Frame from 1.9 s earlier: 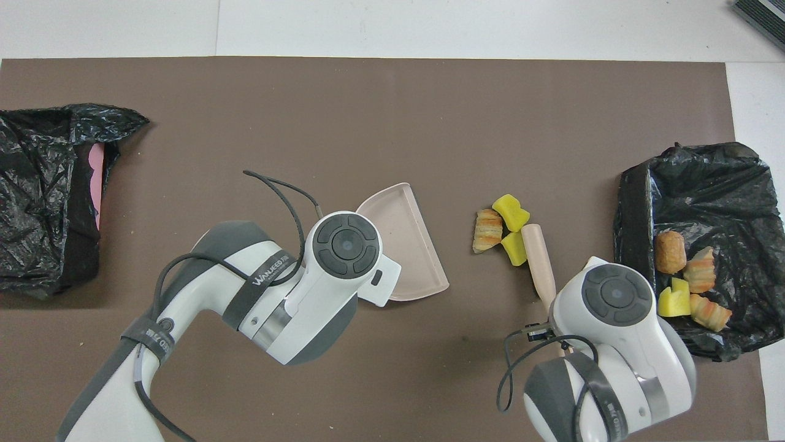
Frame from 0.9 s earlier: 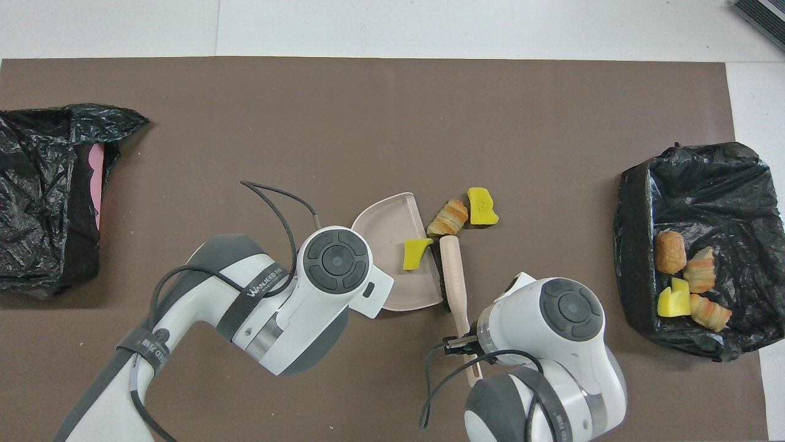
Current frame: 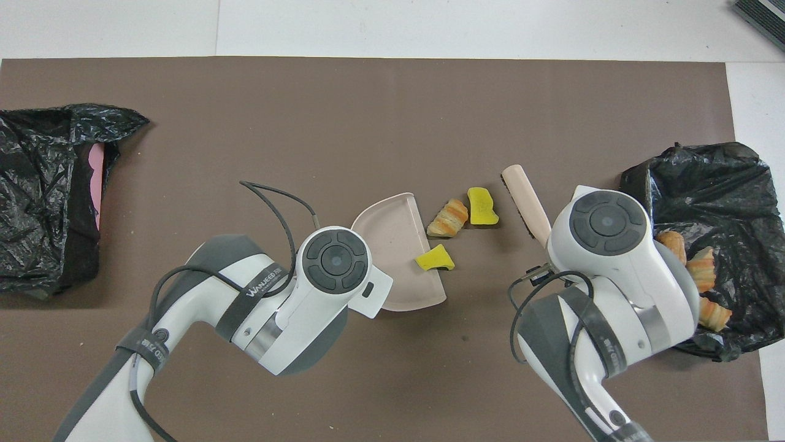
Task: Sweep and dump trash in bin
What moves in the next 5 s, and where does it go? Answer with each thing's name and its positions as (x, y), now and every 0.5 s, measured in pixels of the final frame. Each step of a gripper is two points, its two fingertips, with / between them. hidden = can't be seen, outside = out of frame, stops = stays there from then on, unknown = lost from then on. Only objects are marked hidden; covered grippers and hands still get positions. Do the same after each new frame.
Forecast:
beige dustpan: (378, 260) (378, 260) (376, 260) (373, 257) (361, 244) (235, 205) (99, 197) (28, 188) (2, 194) hidden hidden
beige hand brush: (543, 233) (498, 244) (439, 275) (450, 283) (455, 308) (426, 353) (409, 374) stops
croissant piece: (448, 219) (438, 220) (369, 233) (366, 232) (354, 223) (233, 180) (92, 174) (10, 169) hidden hidden hidden
larger yellow sponge piece: (482, 206) (464, 211) (397, 230) (395, 230) (383, 220) (267, 183) (131, 175) (50, 166) hidden hidden hidden
smaller yellow sponge piece: (434, 258) (432, 259) (403, 267) (400, 266) (386, 256) (264, 223) (133, 216) (58, 206) hidden hidden hidden
robot's left gripper: (328, 282)/(324, 267) (328, 282)/(324, 267) (326, 282)/(322, 267) (321, 278)/(316, 263) (285, 254)/(281, 238) (153, 218)/(151, 200) (9, 224)/(4, 206) outside outside outside outside
robot's right gripper: (569, 266)/(556, 271) (516, 273)/(504, 278) (452, 309)/(440, 313) (469, 321)/(456, 324) (458, 371)/(444, 371) (434, 405)/(420, 405) (419, 418)/(406, 418) (419, 419)/(406, 419) (423, 417)/(404, 418) (441, 378)/(393, 378) (472, 321)/(421, 315)

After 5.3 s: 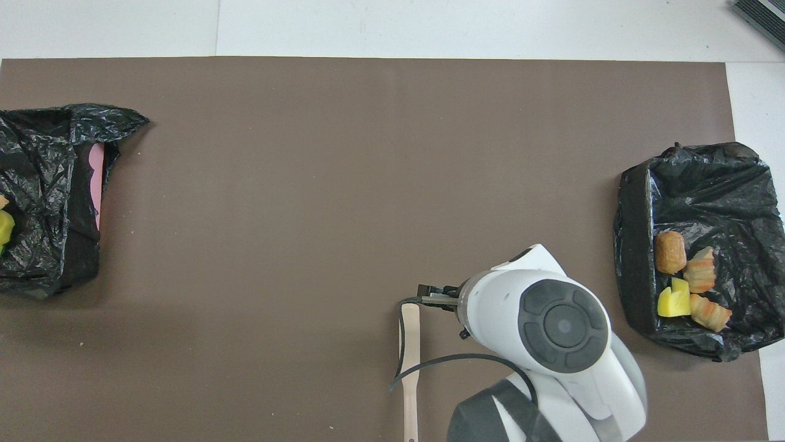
beige dustpan: hidden (12, 226) (116, 208) (219, 195) (304, 183) (356, 169) (389, 169) (401, 178) stops
robot's left gripper: outside outside (47, 250)/(34, 236) (204, 251)/(187, 243) (327, 231)/(311, 229) (378, 213)/(361, 211) (397, 222)/(382, 220) (406, 222)/(381, 219) (404, 211)/(353, 207) (305, 184)/(244, 181) (142, 177)/(72, 162)
robot's right gripper: (490, 300)/(437, 292) (563, 256)/(504, 247) (666, 221)/(602, 212) (758, 216)/(687, 211) outside/(713, 199) outside/(732, 225) outside/(720, 226) outside/(721, 225) outside/(722, 225) outside/(722, 218) outside/(722, 219)

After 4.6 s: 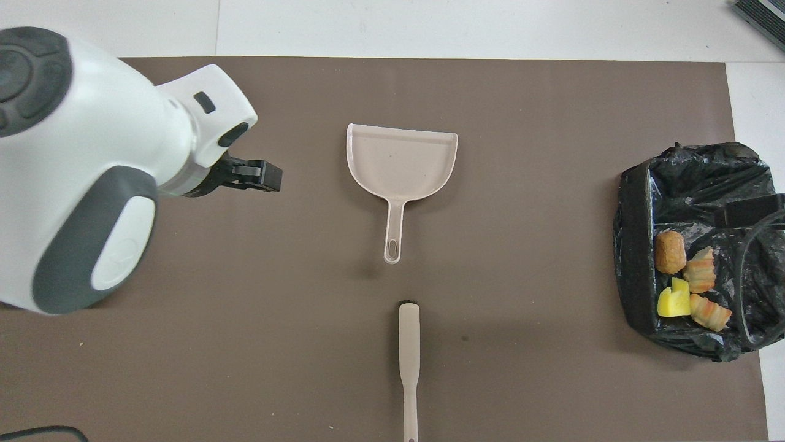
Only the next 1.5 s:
robot's left gripper: (264, 182)/(201, 176) (98, 188)/(25, 170) (61, 232)/outside (47, 249)/outside

